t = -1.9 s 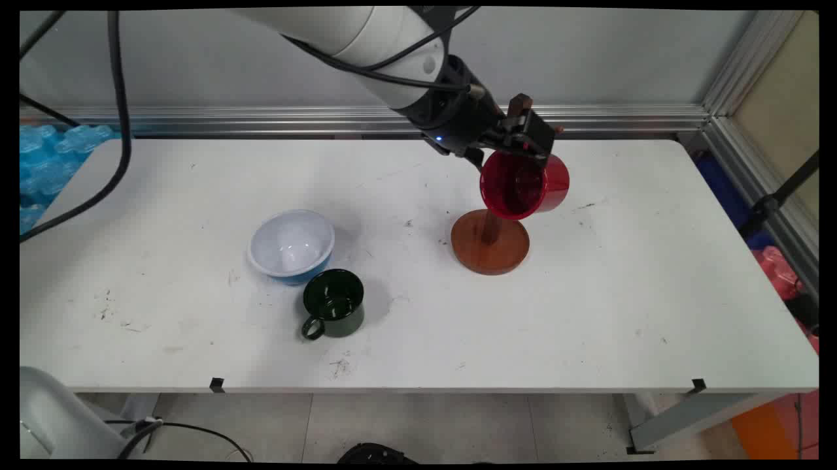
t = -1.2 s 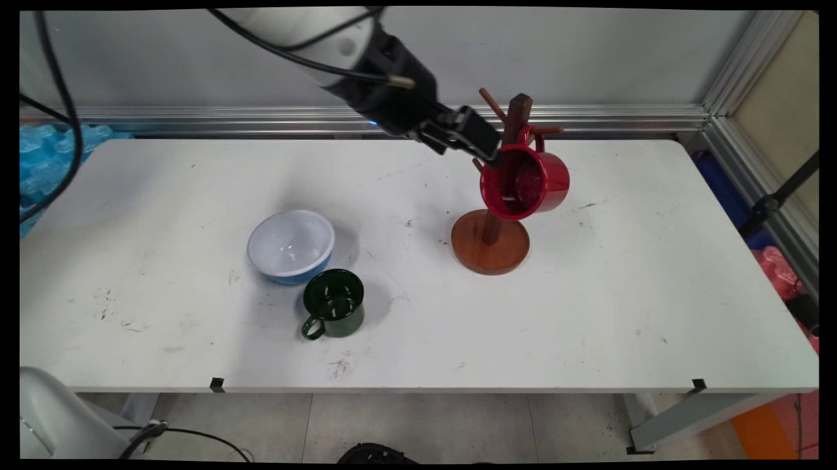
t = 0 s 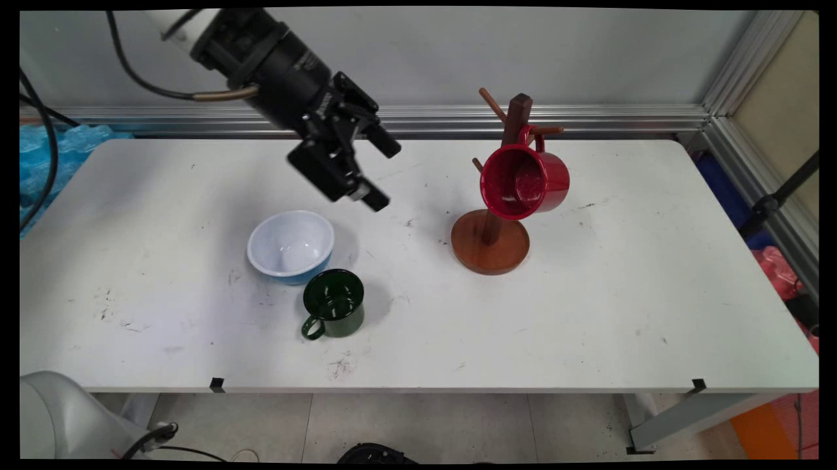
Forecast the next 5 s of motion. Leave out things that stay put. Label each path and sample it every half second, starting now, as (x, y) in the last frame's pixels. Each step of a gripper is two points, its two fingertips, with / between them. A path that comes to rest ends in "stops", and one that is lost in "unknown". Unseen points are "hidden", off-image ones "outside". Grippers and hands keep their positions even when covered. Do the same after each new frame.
black two-finger gripper: (383, 206)/(395, 153) (318, 230)/(360, 176) (252, 255)/(324, 200) (274, 247)/(340, 188) (333, 234)/(376, 174) (400, 225)/(422, 170) (464, 220)/(472, 170) (528, 215)/(522, 170) (559, 215)/(544, 169) (575, 217)/(551, 167) (583, 218)/(555, 166)

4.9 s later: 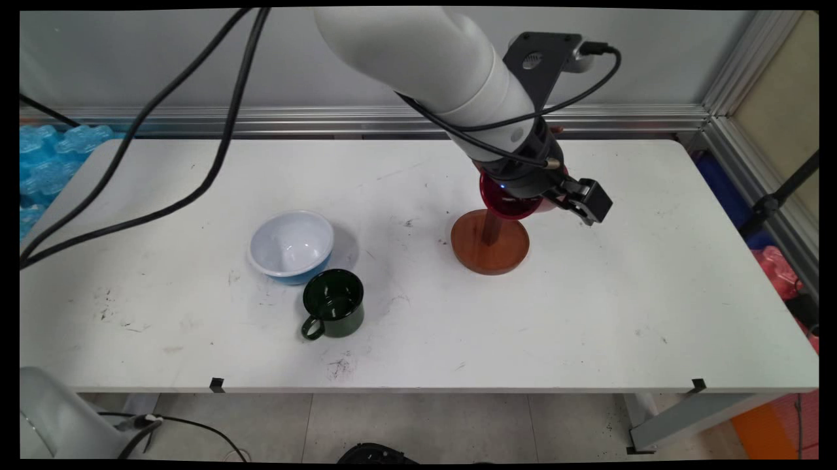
red mug: (524, 178) (525, 178) (526, 179) (532, 176) (543, 172) (566, 167) (575, 176) (531, 184) (437, 181) (357, 156) (331, 129)
black two-finger gripper: (586, 219)/(556, 166) (575, 213)/(553, 168) (565, 207)/(551, 169) (571, 203)/(557, 167) (583, 197)/(569, 162) (608, 191)/(592, 156) (618, 202)/(602, 164) (560, 218)/(555, 175) (447, 226)/(457, 176) (363, 201)/(375, 153) (329, 168)/(341, 126)

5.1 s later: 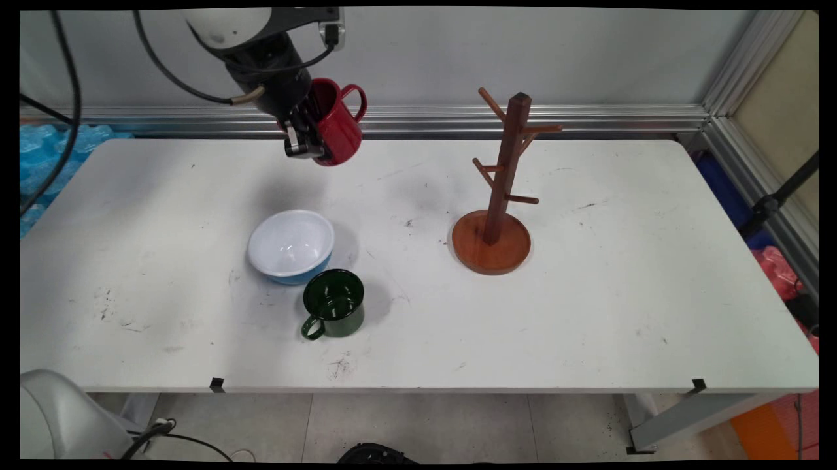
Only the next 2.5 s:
red mug: (327, 121) (329, 132) (333, 147) (342, 166) (348, 177) (346, 180)
black two-finger gripper: (322, 159)/(335, 119) (326, 163)/(336, 128) (328, 174)/(337, 143) (334, 191)/(344, 161) (339, 201)/(347, 172) (342, 214)/(350, 172)

